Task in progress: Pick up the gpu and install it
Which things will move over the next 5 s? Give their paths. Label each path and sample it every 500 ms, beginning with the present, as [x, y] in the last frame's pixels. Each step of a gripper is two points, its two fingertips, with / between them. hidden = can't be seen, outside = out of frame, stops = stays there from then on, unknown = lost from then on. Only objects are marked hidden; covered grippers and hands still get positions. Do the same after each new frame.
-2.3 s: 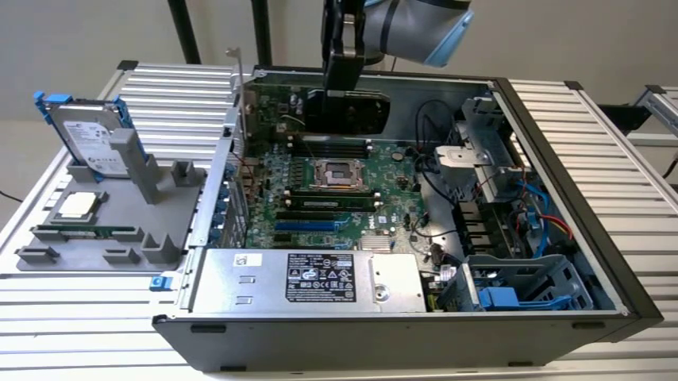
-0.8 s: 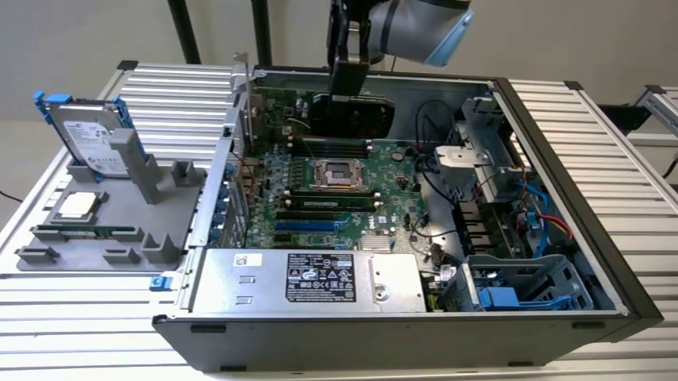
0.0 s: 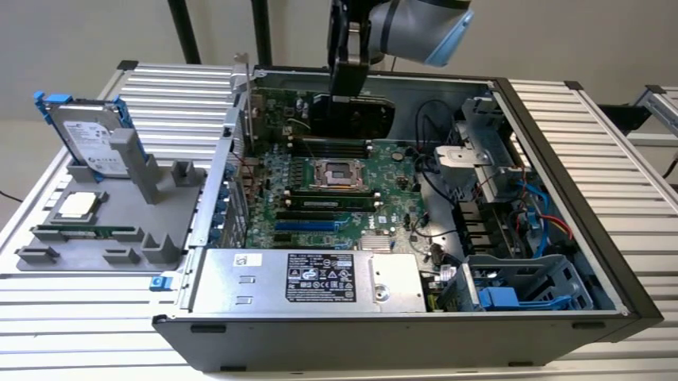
graphics card with black cooler: [320, 114] [320, 116] [320, 117] [320, 119] [320, 121] [321, 122] [323, 123] [326, 125] [328, 127] stops
black two-finger gripper: [340, 120]/[341, 112] [340, 122]/[341, 115] [340, 124]/[341, 116] [340, 126]/[341, 118] [340, 127]/[341, 120] [341, 128]/[342, 121] [342, 130]/[343, 122] [344, 132]/[345, 124] [346, 133]/[347, 126] stops

